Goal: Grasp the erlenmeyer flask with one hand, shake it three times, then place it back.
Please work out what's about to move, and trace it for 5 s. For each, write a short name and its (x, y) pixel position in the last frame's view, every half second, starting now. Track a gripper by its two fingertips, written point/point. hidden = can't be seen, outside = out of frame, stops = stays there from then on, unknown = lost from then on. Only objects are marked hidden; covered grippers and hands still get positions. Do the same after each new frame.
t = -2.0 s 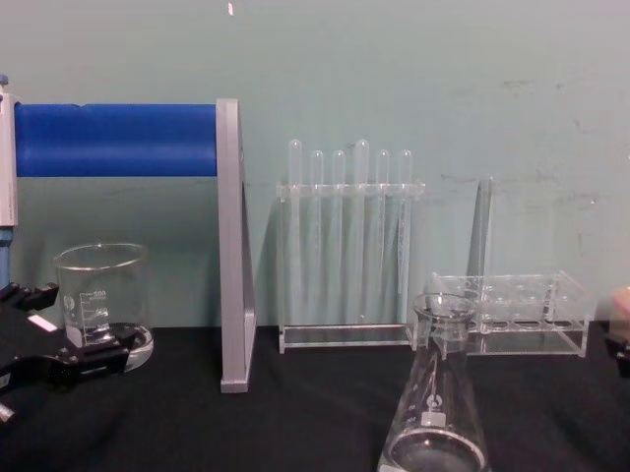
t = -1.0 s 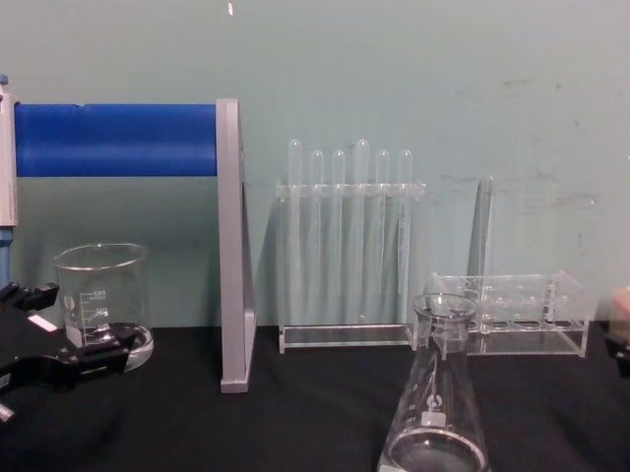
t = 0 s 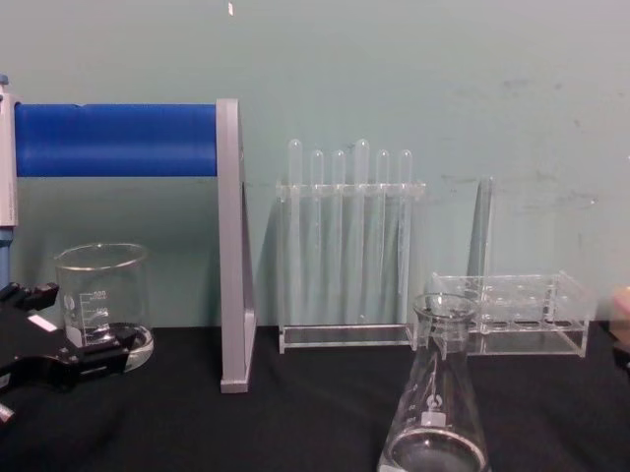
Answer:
glass erlenmeyer flask: (436, 395) (436, 395) (436, 395) (436, 395) (436, 395) (436, 395) (436, 395) (437, 395) (442, 390) (448, 379) (448, 358)
robot's right gripper: (621, 348)/outside (600, 351)/outside (533, 368)/(599, 328) (474, 366)/(536, 331) (433, 364)/(497, 329) (401, 351)/(466, 318) (391, 341)/(457, 310) (394, 339)/(454, 312) (409, 332)/(440, 318) (415, 309)/(445, 296) (425, 238)/(457, 227)

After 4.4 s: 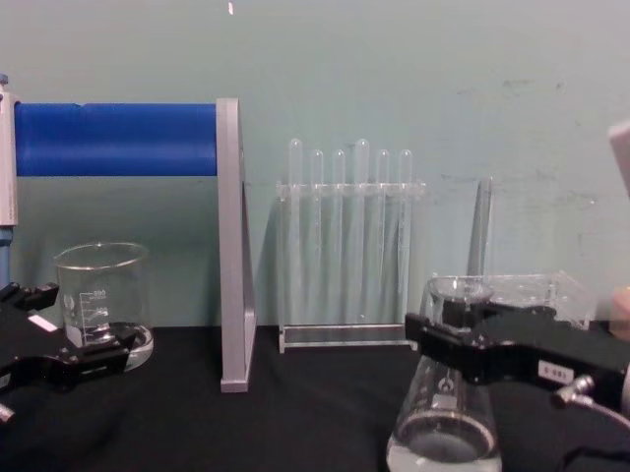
glass erlenmeyer flask: (448, 383) (448, 362) (449, 341) (449, 320) (405, 335) (360, 351) (414, 336) (493, 313) (571, 290) (492, 313) (413, 336)
robot's right gripper: (412, 320)/(443, 307) (424, 252)/(456, 240) (429, 223)/(462, 213) (411, 240)/(445, 228) (330, 262)/(367, 246) (292, 271)/(331, 253) (392, 241)/(427, 228) (505, 221)/(539, 212) (543, 217)/(578, 209) (453, 234)/(488, 224) (365, 247)/(402, 234)

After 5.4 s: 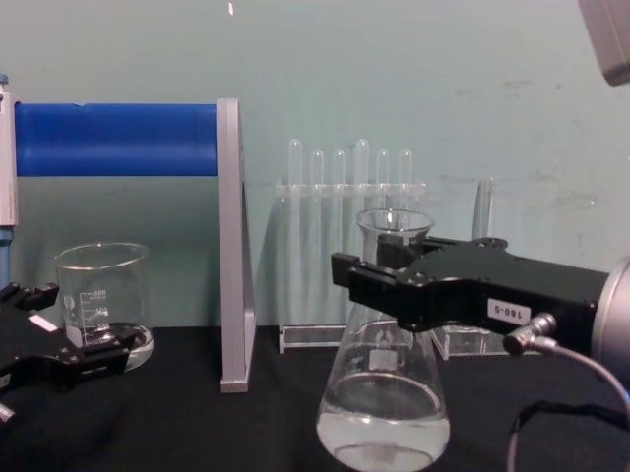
glass erlenmeyer flask: (387, 348) (476, 309) (549, 285) (572, 277) (492, 299) (400, 322) (412, 317) (444, 305) (529, 278) (580, 267) (579, 271)
robot's right gripper: (340, 261)/(377, 245) (442, 228)/(476, 218) (546, 202)/(581, 194) (559, 200)/(595, 193) (450, 222)/(485, 211) (358, 236)/(394, 221) (343, 241)/(379, 226) (403, 225)/(438, 212) (495, 204)/(530, 194) (551, 194)/(587, 186) (549, 198)/(585, 189)

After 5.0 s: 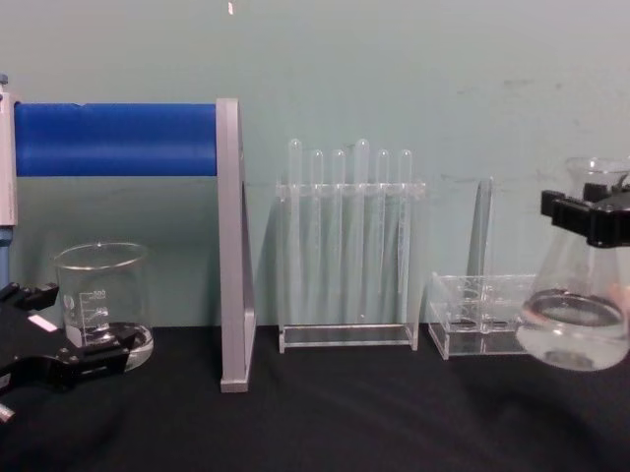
glass erlenmeyer flask: (579, 271) (530, 285) (485, 295) (466, 302) (447, 336) (441, 365) (441, 379) (440, 388) (439, 393) stops
robot's right gripper: (549, 198)/(585, 189) (498, 209)/(532, 199) (451, 217)/(485, 206) (434, 225)/(468, 213) (412, 257)/(445, 243) (404, 296)/(436, 281) (408, 309)/(440, 295) (405, 324)/(437, 309) (402, 334)/(435, 318) (403, 334)/(435, 319) (389, 341)/(449, 313)

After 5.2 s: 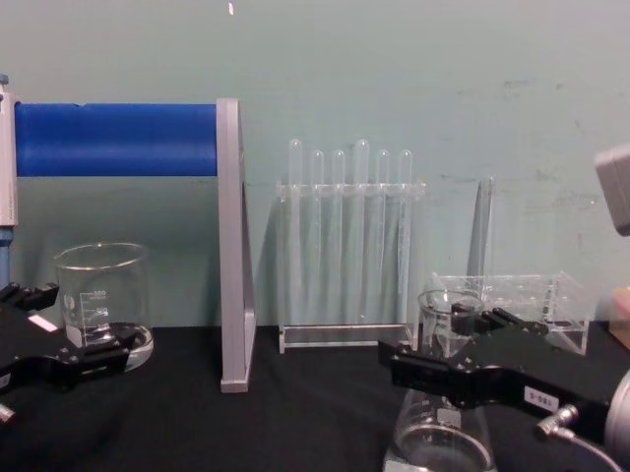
robot's right gripper: (384, 344)/(454, 311) (387, 345)/(457, 312) (422, 358)/(490, 323) (480, 368)/(546, 330) (544, 340)/(616, 308) (553, 332)/(628, 293) stops

